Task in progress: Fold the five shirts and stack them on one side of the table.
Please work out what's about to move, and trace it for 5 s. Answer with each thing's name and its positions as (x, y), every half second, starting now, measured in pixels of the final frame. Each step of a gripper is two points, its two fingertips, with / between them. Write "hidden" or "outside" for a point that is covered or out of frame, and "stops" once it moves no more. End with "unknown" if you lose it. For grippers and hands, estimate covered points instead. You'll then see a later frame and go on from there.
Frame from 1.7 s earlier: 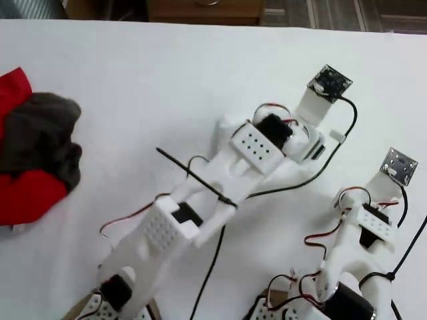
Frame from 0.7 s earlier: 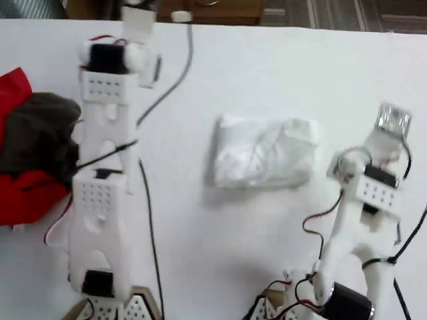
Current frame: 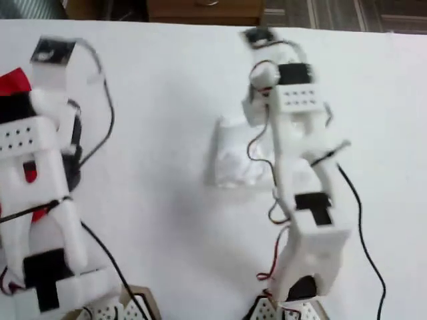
folded white shirt: (266, 153) (266, 153) (266, 153) (266, 153) (267, 153) (272, 155) (273, 156) (278, 155) (280, 156) stops
left gripper: (67, 153)/(53, 155) (80, 182)/(68, 183) (91, 197)/(79, 198) (95, 200)/(83, 200) (95, 201)/(83, 201) (95, 201)/(83, 201) (95, 201)/(83, 201) (109, 175)/(97, 173) stops
right gripper: (260, 133)/(272, 131) (264, 154)/(275, 152) (264, 154)/(275, 151) (260, 150)/(271, 147) (276, 159)/(286, 157) (312, 177)/(321, 178) (302, 139)/(314, 139) (314, 145)/(324, 146) (322, 138)/(333, 140) (331, 131)/(343, 134) (329, 128)/(341, 130)

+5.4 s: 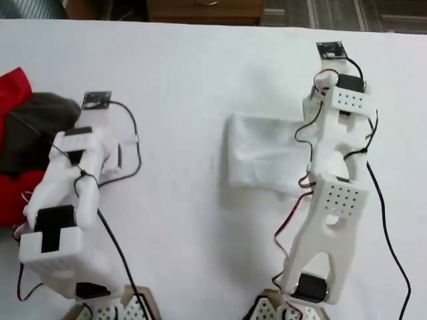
left gripper: (109, 173)/(97, 171) (109, 173)/(97, 171) (109, 173)/(97, 171) (109, 173)/(97, 171) (109, 173)/(97, 171) (109, 173)/(97, 171) (109, 173)/(97, 171) (109, 173)/(97, 171) (127, 167)/(114, 165) (171, 154)/(156, 149) (216, 141)/(199, 134)
right gripper: (315, 129)/(326, 131) (321, 135)/(331, 137) (328, 123)/(338, 126) (324, 124)/(335, 126) (319, 125)/(331, 126) (316, 127)/(327, 128) (320, 129)/(330, 131) (331, 127)/(342, 129) (333, 135)/(345, 139) (328, 149)/(342, 152) (323, 163)/(339, 166)

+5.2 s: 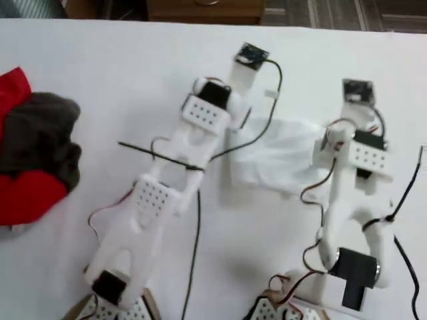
folded white shirt: (286, 155) (286, 155) (283, 155) (279, 154) (277, 154) (276, 154) (276, 154) (273, 154) (269, 153) stops
left gripper: (234, 135)/(216, 127) (239, 144)/(230, 138) (234, 141)/(225, 136) (227, 137)/(214, 130) (229, 143)/(217, 137) (238, 158)/(228, 151) (238, 171)/(229, 165) (232, 179)/(223, 173) (228, 178)/(219, 172) (225, 177)/(216, 171) (225, 174)/(216, 168)
right gripper: (321, 169)/(338, 171) (317, 177)/(327, 179) (321, 171)/(332, 173) (326, 161)/(341, 164) (327, 147)/(342, 150) (326, 131)/(337, 133) (318, 128)/(329, 130) (309, 128)/(320, 131) (322, 120)/(333, 122) (330, 115)/(341, 118) (331, 116)/(341, 118)

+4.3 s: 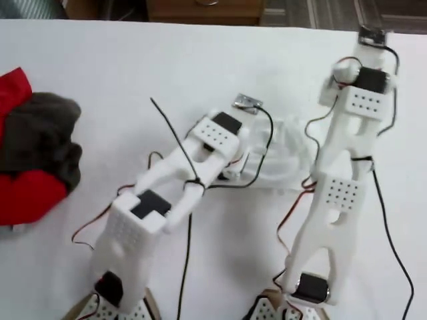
left gripper: (225, 178)/(216, 172) (225, 175)/(216, 169) (225, 173)/(216, 167) (224, 163)/(214, 157) (223, 143)/(208, 136) (225, 137)/(212, 132) (225, 138)/(217, 134) stops
right gripper: (330, 115)/(340, 117) (330, 115)/(341, 118) (331, 116)/(342, 119) (328, 120)/(339, 122) (318, 128)/(331, 130) (314, 158)/(327, 160) (326, 176)/(337, 178) (332, 164)/(343, 167) (332, 146)/(343, 148) (332, 127)/(342, 130) (309, 124)/(320, 126)

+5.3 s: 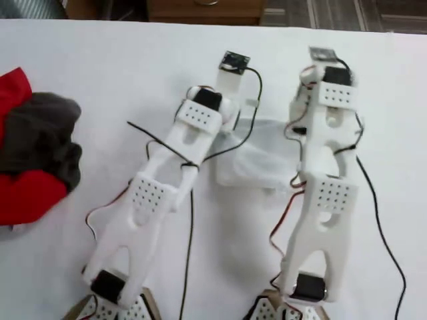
left gripper: (223, 138)/(216, 134) (223, 138)/(216, 134) (223, 137)/(215, 133) (223, 135)/(215, 131) (223, 134)/(215, 130) (219, 134)/(205, 128) (218, 129)/(204, 123) (227, 154)/(216, 148) (230, 164)/(221, 158) stops
right gripper: (298, 133)/(309, 135) (320, 143)/(330, 146) (314, 158)/(323, 160) (307, 173)/(316, 174) (300, 188)/(310, 189) (306, 169)/(321, 170) (312, 145)/(326, 146) (307, 132)/(319, 133) (304, 126)/(315, 128) (302, 126)/(313, 127) (300, 125)/(312, 127)

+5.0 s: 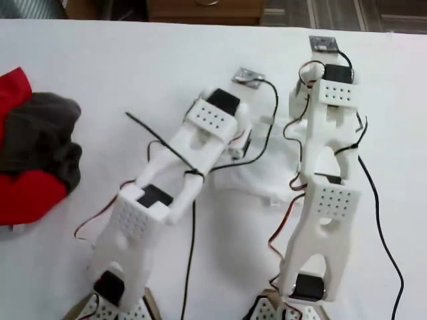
left gripper: (230, 164)/(221, 158) (217, 152)/(207, 147) (181, 137)/(170, 134) (160, 133)/(148, 131) (159, 137)/(147, 135) stops
right gripper: (300, 125)/(312, 127) (301, 133)/(312, 134) (309, 134)/(319, 136) (317, 125)/(327, 127) (315, 126)/(326, 128) (309, 128)/(319, 130) (304, 121)/(315, 123) (278, 126)/(290, 126) (253, 151)/(264, 149) (247, 180)/(258, 177) (249, 181)/(260, 177)

